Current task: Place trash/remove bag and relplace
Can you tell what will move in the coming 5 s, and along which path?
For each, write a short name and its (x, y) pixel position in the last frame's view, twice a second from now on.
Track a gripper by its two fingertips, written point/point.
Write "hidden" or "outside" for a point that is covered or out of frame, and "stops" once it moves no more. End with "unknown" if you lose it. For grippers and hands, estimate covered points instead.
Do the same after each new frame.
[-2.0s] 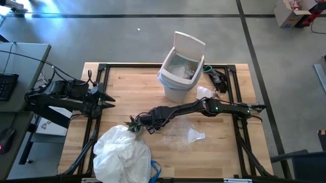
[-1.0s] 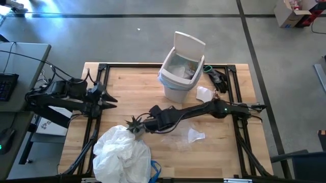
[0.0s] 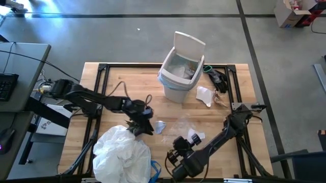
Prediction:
crumpled pale blue paper: (159, 127) (159, 127) (159, 127) (159, 127) (159, 127) (160, 128) (161, 130) (161, 131) (161, 130) (168, 110) (185, 80)
robot's left gripper: (154, 131)/(153, 134) (154, 123)/(155, 126) (151, 125)/(151, 128) (151, 126)/(151, 128) (153, 126)/(153, 128) (154, 126)/(154, 128) (155, 131)/(155, 132) (156, 131)/(156, 131) (155, 126)/(155, 126) (149, 128)/(148, 130) (146, 137)/(145, 139)
robot's right gripper: (178, 139)/(178, 139) (175, 139)/(177, 138) (170, 135)/(174, 132) (163, 134)/(168, 132) (165, 128)/(169, 128) (162, 125)/(165, 126) (162, 126)/(166, 127) (163, 126)/(163, 126) (162, 126)/(162, 126) (166, 110)/(166, 110) (191, 74)/(191, 74)

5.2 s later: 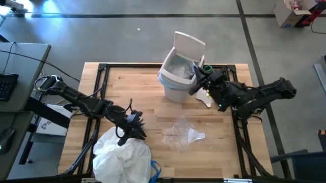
crumpled pale blue paper: (194, 67) (184, 70) (182, 74) stops
small clear plastic wrapper: (170, 137) (170, 137) (170, 137) (170, 137) (170, 137) (170, 137) (170, 137) (170, 138) (171, 141) (172, 138) (171, 111)
robot's left gripper: (146, 138)/(145, 139) (146, 138)/(145, 140) (146, 139)/(146, 141) (153, 142)/(153, 144) (164, 144)/(163, 146) (169, 140)/(167, 146) (168, 140)/(167, 146) (168, 142)/(168, 143) (167, 146)/(167, 146) (168, 141)/(168, 141) (169, 111)/(169, 111)
robot's right gripper: (194, 66)/(194, 66) (187, 65)/(187, 64) (182, 72)/(187, 68) (183, 125)/(184, 120) (179, 140)/(181, 134) (179, 139)/(181, 134) (179, 138)/(181, 133) (179, 136)/(181, 131) (179, 135)/(181, 130) (179, 133)/(181, 128) (179, 129)/(182, 124)

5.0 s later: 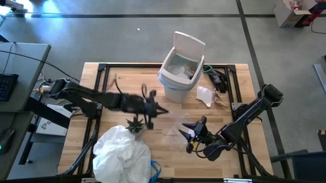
small clear plastic wrapper: (171, 111) (171, 74) (173, 70) (175, 68) (176, 71) stops
robot's left gripper: (169, 111)/(169, 111) (167, 74)/(167, 74) (169, 63)/(169, 63) (169, 64)/(169, 65) (168, 66)/(169, 71) (143, 87)/(141, 93) (148, 101)/(146, 109) (147, 110)/(142, 118) (146, 113)/(141, 122) stops
robot's right gripper: (179, 129)/(182, 124) (173, 126)/(176, 122) (172, 118)/(175, 115) (173, 115)/(176, 112) (173, 121)/(176, 118) (183, 126)/(186, 123) (186, 127)/(190, 124) (185, 129)/(188, 126) (183, 128)/(187, 125) (183, 126)/(183, 126) (183, 118)/(183, 118)

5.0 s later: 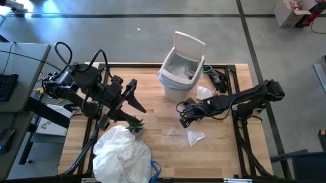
crumpled clear plastic film: (182, 123) (179, 126) (179, 126) (178, 126) (178, 128) (178, 130) (178, 131) stops
robot's right gripper: (183, 118)/(183, 118) (182, 120)/(182, 120) (181, 121)/(182, 120) (181, 120)/(181, 120) (181, 121)/(181, 121) (188, 129)/(189, 128) (186, 130)/(188, 127) (187, 130)/(187, 130) (192, 127)/(192, 127) (189, 128)/(196, 123) (186, 133)/(191, 129)

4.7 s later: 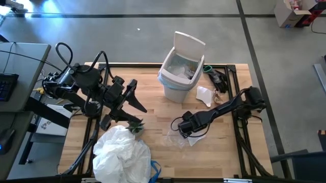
crumpled clear plastic film: (178, 132) (178, 133) (175, 133) (171, 122) (170, 98) (180, 68) (178, 68) (177, 70) stops
robot's left gripper: (147, 112)/(143, 120) (147, 113)/(142, 121) (147, 112)/(143, 120) (149, 112)/(145, 120) (149, 112)/(145, 120) (149, 112)/(145, 120) (149, 112)/(145, 120) (151, 109)/(147, 117) (156, 100)/(155, 107) (170, 111)/(169, 116) (171, 122)/(170, 127)
robot's right gripper: (188, 129)/(194, 125) (187, 132)/(190, 130) (189, 132)/(189, 132) (183, 125)/(183, 125) (173, 101)/(173, 101) (185, 60)/(185, 60) (186, 61)/(186, 60) (180, 62)/(186, 59) (174, 75)/(179, 69) (181, 103)/(186, 96) (190, 116)/(195, 109)

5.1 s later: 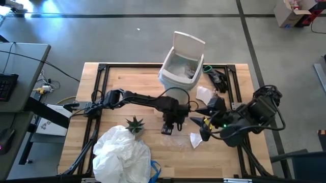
robot's left gripper: (170, 123)/(169, 128) (178, 124)/(177, 129) (176, 122)/(175, 126) (175, 124)/(174, 128) (175, 125)/(175, 125) (173, 123)/(173, 123) (167, 121)/(167, 121) stops

